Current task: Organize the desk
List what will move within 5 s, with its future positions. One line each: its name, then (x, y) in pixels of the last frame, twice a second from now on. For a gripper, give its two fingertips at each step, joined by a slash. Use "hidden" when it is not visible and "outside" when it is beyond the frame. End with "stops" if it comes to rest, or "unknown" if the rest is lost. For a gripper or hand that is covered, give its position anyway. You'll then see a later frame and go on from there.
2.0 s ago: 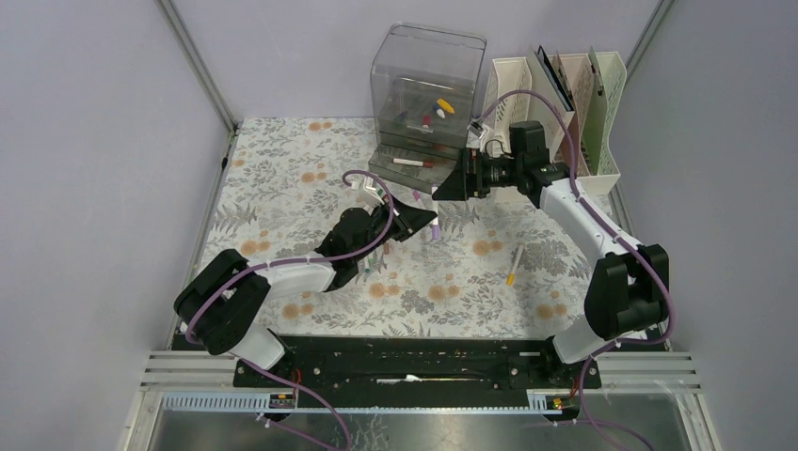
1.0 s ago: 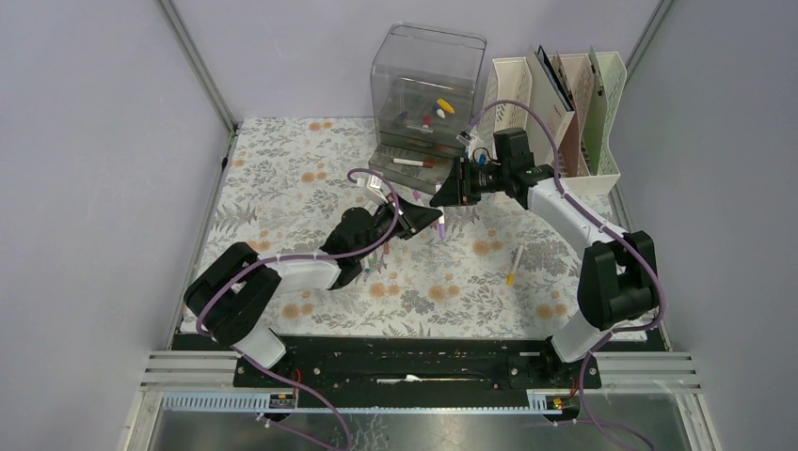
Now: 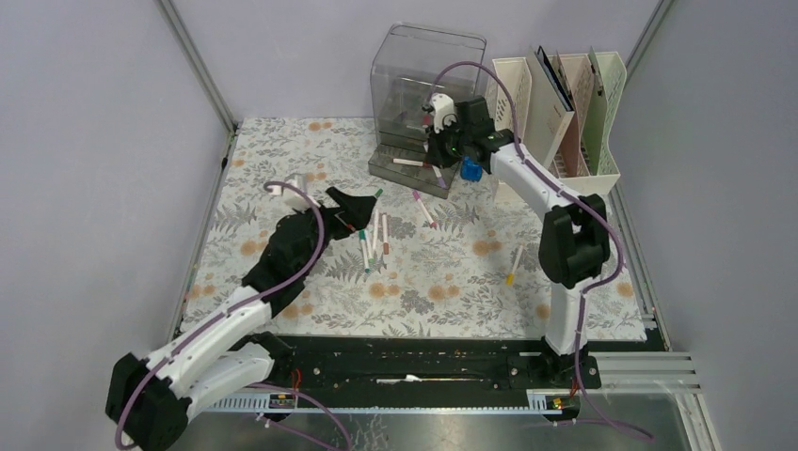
yellow-capped marker: (514, 264) (514, 264) (514, 264) (514, 264) (514, 264) (514, 264) (511, 259) (502, 242) (479, 224) (451, 206) (424, 187)
robot's left gripper: (350, 207)/(375, 197) (334, 228)/(358, 216) (341, 232)/(366, 220) (351, 231)/(375, 221) (363, 237)/(386, 227) (368, 238)/(390, 228) (366, 238)/(387, 228) (369, 240)/(390, 230) (367, 237)/(389, 228) (363, 234)/(385, 224) (364, 230)/(387, 219)
robot's right gripper: (427, 160)/(429, 159) (421, 155)/(423, 152) (422, 173)/(433, 161) (447, 209)/(460, 196) (500, 267)/(518, 255) (508, 278)/(524, 269) (505, 260)/(511, 257) (502, 251)/(502, 251) (450, 181)/(450, 181) (422, 160)/(426, 155) (418, 172)/(428, 158)

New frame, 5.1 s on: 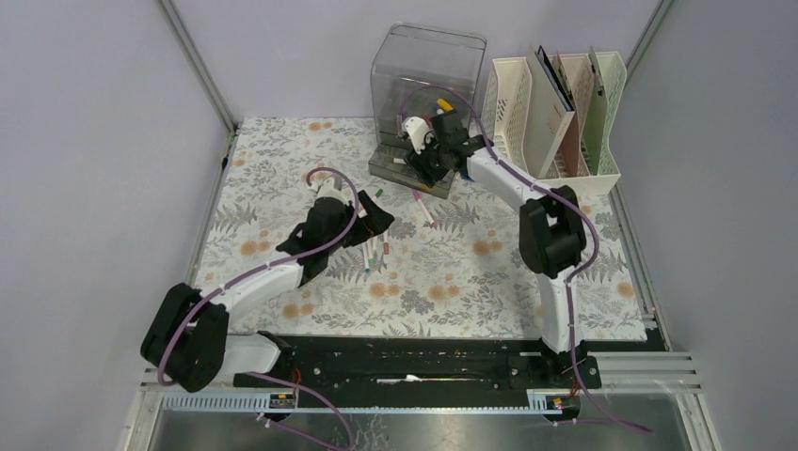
brown-capped marker: (385, 233) (386, 233) (387, 233) (390, 233) (402, 234) (414, 233) (423, 225) (426, 224) (429, 220) (423, 190) (417, 166)
robot's left gripper: (368, 228)/(392, 217) (386, 230)/(403, 226) (383, 234)/(396, 232) (385, 235)/(393, 234) (393, 237)/(393, 237) (416, 232)/(416, 232) (426, 224)/(426, 224) (428, 224)/(428, 224) (409, 227)/(424, 226) (335, 218)/(367, 213) (320, 231)/(352, 224)
robot's right gripper: (419, 180)/(430, 167) (434, 214)/(445, 202) (441, 228)/(453, 217) (442, 228)/(453, 217) (439, 229)/(450, 220) (428, 226)/(438, 220) (420, 219)/(430, 216) (421, 216)/(425, 216) (422, 212)/(423, 211) (416, 180)/(417, 180) (410, 157)/(411, 156)

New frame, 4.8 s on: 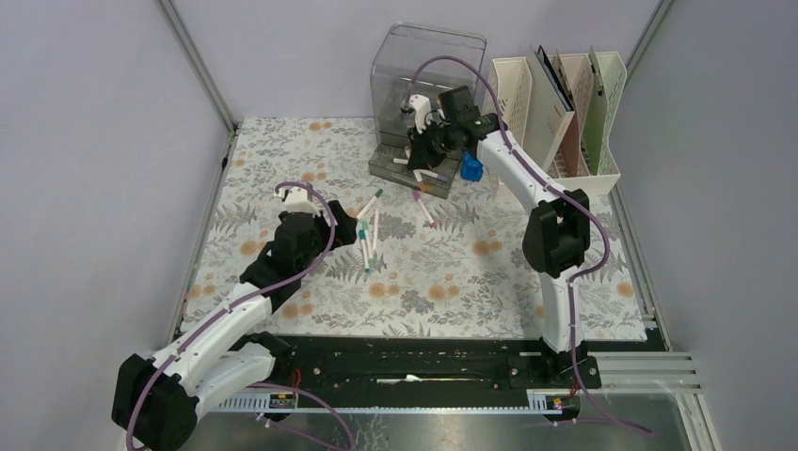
brown-capped marker: (415, 171) (420, 156) (425, 153) (424, 164) stops
teal-capped marker: (364, 249) (364, 249) (364, 249) (364, 249) (364, 249) (364, 249) (363, 250) (361, 250) (359, 251) (362, 247) (381, 233)
robot's left gripper: (322, 227)/(354, 220) (318, 236)/(350, 228) (324, 245)/(353, 232) (336, 251)/(360, 238) (352, 251)/(362, 246) (357, 247)/(364, 244) (357, 251)/(363, 248) (356, 252)/(362, 251) (357, 252)/(359, 251) (357, 246)/(359, 245) (383, 229)/(384, 228)
robot's right gripper: (409, 166)/(410, 165) (414, 157)/(415, 156) (420, 148)/(425, 141) (421, 180)/(430, 170) (425, 199)/(434, 189) (430, 212)/(440, 202) (430, 214)/(440, 203) (429, 213)/(439, 203) (429, 217)/(439, 207) (425, 219)/(437, 209) (416, 221)/(427, 212)

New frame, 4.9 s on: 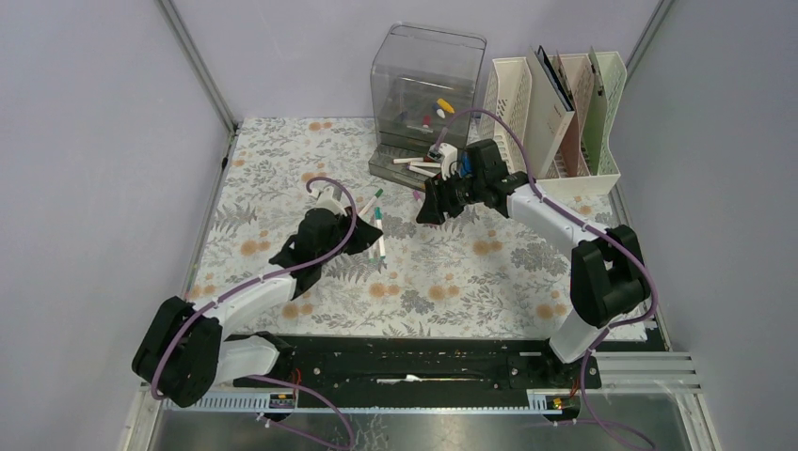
teal-capped marker: (379, 233) (395, 229) (405, 230) (408, 231) (410, 231) (407, 224) (417, 211) (424, 185) (423, 169) (422, 176) (421, 177)
robot's left gripper: (379, 232)/(381, 232) (399, 226)/(400, 226) (406, 231)/(407, 231) (410, 230)/(411, 230) (410, 231)/(413, 231) (394, 226)/(405, 225) (342, 223)/(371, 218) (329, 236)/(358, 227) (332, 240)/(360, 229) (337, 241)/(364, 230) (344, 248)/(370, 233)
robot's right gripper: (417, 220)/(428, 211) (406, 219)/(416, 215) (405, 218)/(413, 215) (403, 219)/(409, 218) (404, 220)/(405, 220) (401, 213)/(402, 213) (410, 201)/(411, 200) (418, 177)/(419, 175) (415, 157)/(417, 155) (414, 164)/(424, 148) (416, 189)/(428, 173)

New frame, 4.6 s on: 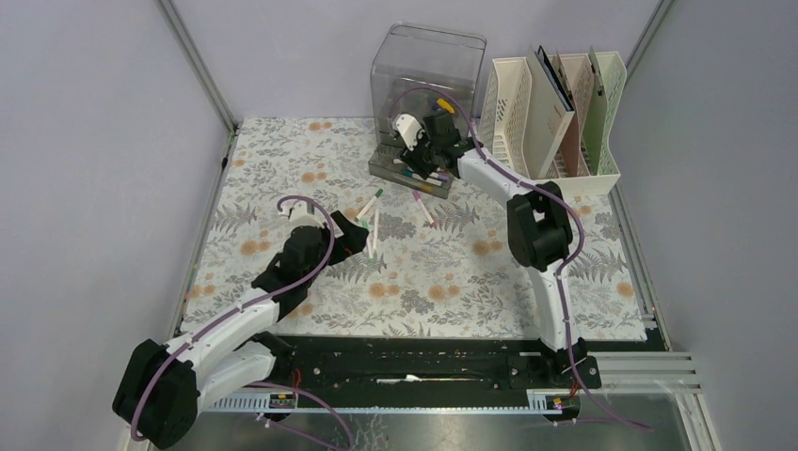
light green-capped marker: (368, 239) (368, 239) (368, 239) (367, 241) (364, 246) (362, 250) (371, 239) (385, 220) (393, 215) (400, 216) (412, 233)
robot's left gripper: (340, 242)/(366, 230) (346, 245)/(371, 231) (360, 241)/(369, 236) (361, 242)/(368, 239) (363, 242)/(366, 241) (360, 252)/(362, 251) (371, 240)/(374, 239) (383, 218)/(385, 216) (395, 214)/(396, 213) (400, 215)/(401, 214) (388, 212)/(395, 206)
robot's right gripper: (415, 170)/(425, 153) (418, 196)/(430, 180) (426, 225)/(438, 210) (424, 221)/(436, 207) (423, 221)/(435, 208) (417, 224)/(428, 212) (406, 228)/(415, 220) (399, 228)/(407, 224) (394, 232)/(401, 229) stops

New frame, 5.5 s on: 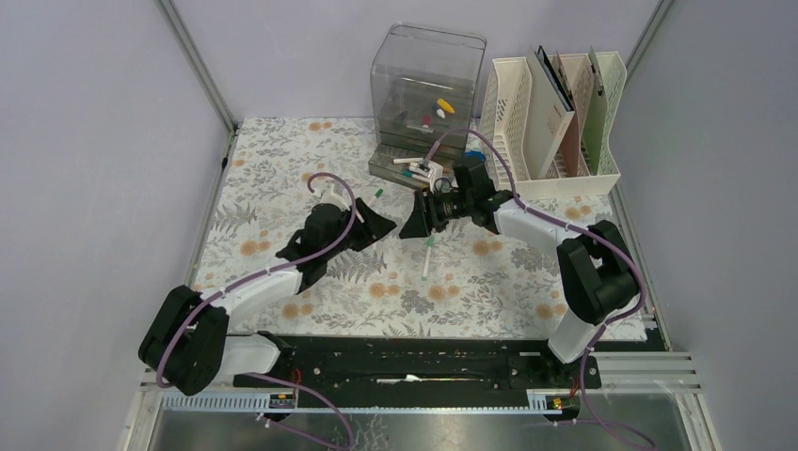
light green-capped marker: (428, 257) (452, 259) (476, 262) (478, 265) (475, 267) (474, 268) (476, 263) (478, 259) (456, 216) (434, 175) (426, 164)
robot's left gripper: (382, 231)/(395, 224) (412, 249)/(429, 244) (419, 255)/(434, 252) (420, 261)/(436, 258) (433, 266)/(450, 259) (430, 270)/(446, 262) (402, 243)/(421, 235) (372, 245)/(391, 236) (362, 247)/(381, 237) (354, 245)/(374, 234) (350, 243)/(372, 230)
robot's right gripper: (400, 235)/(407, 231) (446, 218)/(460, 213) (493, 256)/(493, 256) (489, 261)/(489, 261) (477, 269)/(478, 269) (477, 267)/(483, 263) (472, 269)/(478, 264) (477, 262)/(479, 260) (461, 233)/(463, 230) (429, 170)/(431, 167) (419, 169)/(430, 153)

